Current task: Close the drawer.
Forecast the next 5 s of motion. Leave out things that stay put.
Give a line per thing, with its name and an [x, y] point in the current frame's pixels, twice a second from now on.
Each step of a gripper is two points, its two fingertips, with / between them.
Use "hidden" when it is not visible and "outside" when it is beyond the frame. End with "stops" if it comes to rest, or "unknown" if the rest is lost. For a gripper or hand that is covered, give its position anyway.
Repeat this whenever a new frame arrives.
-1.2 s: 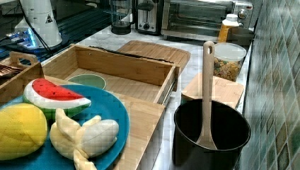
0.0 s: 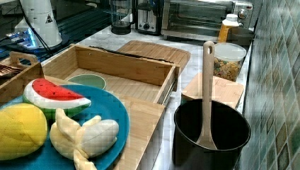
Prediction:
wooden drawer with black handle: [112, 78] [112, 78] [112, 78] [112, 78] [112, 78] [112, 78] [112, 78] [111, 79] [109, 81] [102, 89] [93, 100]
robot gripper: outside outside outside outside [141, 58]/[142, 56] [142, 57]/[143, 56] [143, 57]/[144, 55] [133, 57]/[135, 56] [126, 59]/[127, 58] [119, 66]/[121, 64] [110, 75]/[113, 73]

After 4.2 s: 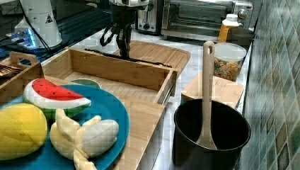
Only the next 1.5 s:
wooden drawer with black handle: [107, 83] [98, 94] [89, 105] [81, 116]
robot gripper: [124, 60]/[126, 59] [116, 70]/[118, 68] [107, 79]/[109, 77] [98, 88]/[101, 86]

